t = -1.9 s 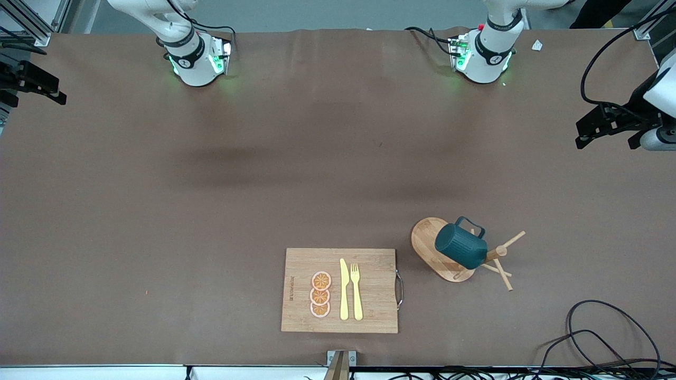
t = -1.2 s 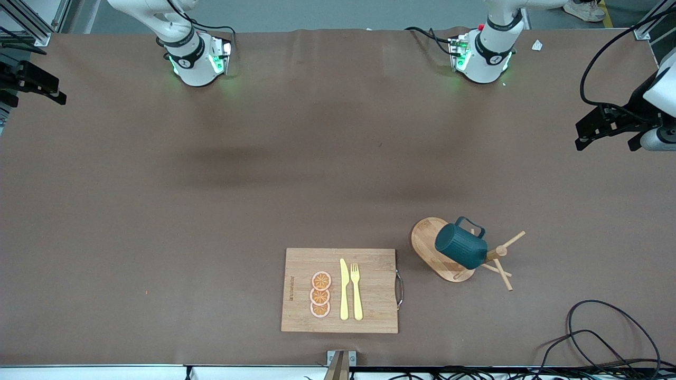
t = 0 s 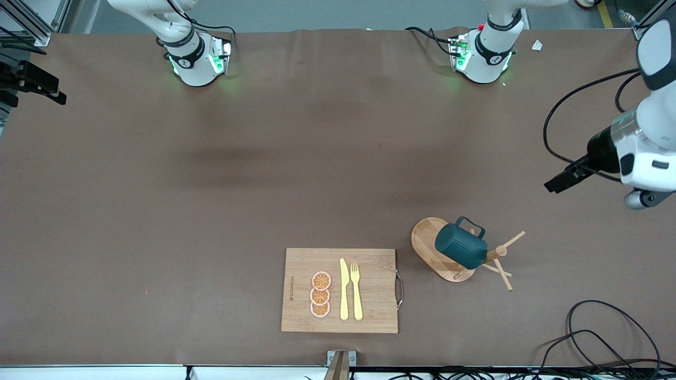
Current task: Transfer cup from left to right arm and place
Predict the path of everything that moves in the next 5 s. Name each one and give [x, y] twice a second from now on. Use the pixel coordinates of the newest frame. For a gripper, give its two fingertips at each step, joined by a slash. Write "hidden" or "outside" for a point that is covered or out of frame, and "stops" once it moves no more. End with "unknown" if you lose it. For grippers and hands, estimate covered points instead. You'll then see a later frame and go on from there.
dark teal mug: [461, 244] [461, 244] [461, 244] [461, 244] [460, 245] [460, 247] [458, 250] [449, 248] [425, 236] [395, 219] [359, 198]
robot's left gripper: [550, 187]/[581, 165] [518, 221]/[531, 188] [502, 243]/[510, 210] [484, 258]/[491, 225] [464, 266]/[471, 234] [457, 271]/[463, 240] [453, 272]/[458, 245] [445, 273]/[450, 245] [432, 266]/[435, 237] [391, 244]/[398, 216] [345, 213]/[364, 192]

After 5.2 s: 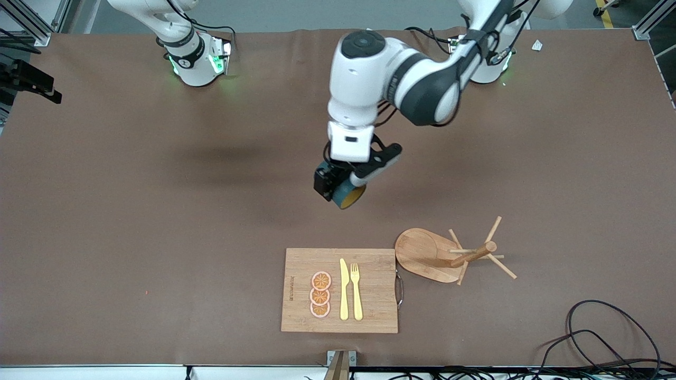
dark teal mug: [343, 189] [317, 173] [293, 161] [292, 156] [302, 164] [304, 162] [308, 160] stops
robot's left gripper: [327, 198]/[351, 182] [299, 177]/[327, 171] [278, 167]/[306, 165] [279, 164]/[305, 164] [291, 173]/[315, 172] [290, 170]/[317, 170] [296, 163]/[322, 159] [301, 157]/[326, 149] [301, 150]/[325, 139] [300, 152]/[326, 138] [319, 168]/[350, 154]
robot's right gripper: [14, 101]/[59, 99] [19, 106]/[63, 105] [26, 133]/[67, 133] [29, 144]/[69, 145] [29, 147]/[67, 149] [31, 148]/[69, 150] [39, 150]/[76, 156] [75, 161]/[111, 170] [87, 168]/[121, 179] [108, 166]/[138, 184] [157, 160]/[178, 186]

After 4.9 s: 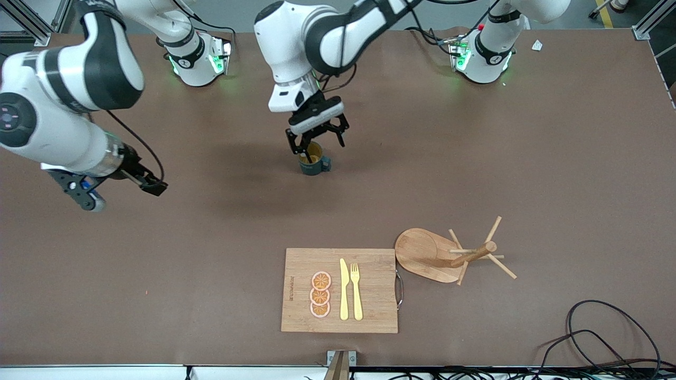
dark teal mug: [312, 158] [312, 158] [312, 158] [312, 158] [312, 158] [312, 159] [308, 165] [291, 172] [258, 177] [198, 177] [147, 179]
robot's left gripper: [312, 162]/[341, 147] [353, 187]/[388, 175] [406, 205]/[446, 199] [461, 207]/[504, 201] [527, 184]/[574, 184] [584, 157]/[636, 161] [592, 126]/[644, 128] [596, 126]/[646, 129] [597, 127]/[647, 129] [595, 128]/[644, 129] [595, 132]/[644, 132]
robot's right gripper: [139, 162]/[164, 186] [206, 149]/[217, 180] [255, 139]/[259, 171] [304, 127]/[304, 154] [312, 133]/[312, 159] [312, 137]/[310, 156] [311, 148]/[311, 149] [294, 155]/[294, 156] [246, 169]/[247, 170] [179, 176]/[180, 176] [118, 185]/[119, 185]

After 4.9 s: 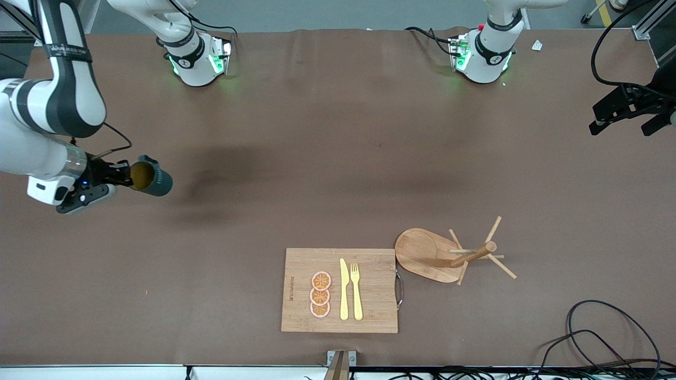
dark teal mug: [150, 177] [140, 185] [137, 193] [141, 196] stops
robot's right gripper: [127, 183]/[128, 182] [119, 193]/[120, 192] [123, 202]/[124, 201] [129, 206]/[129, 205] [137, 205]/[137, 203] [136, 211]/[139, 192] [115, 202]/[130, 174] [86, 180]/[116, 161] [65, 151]/[102, 141] [29, 129]/[71, 124] [25, 127]/[67, 124]

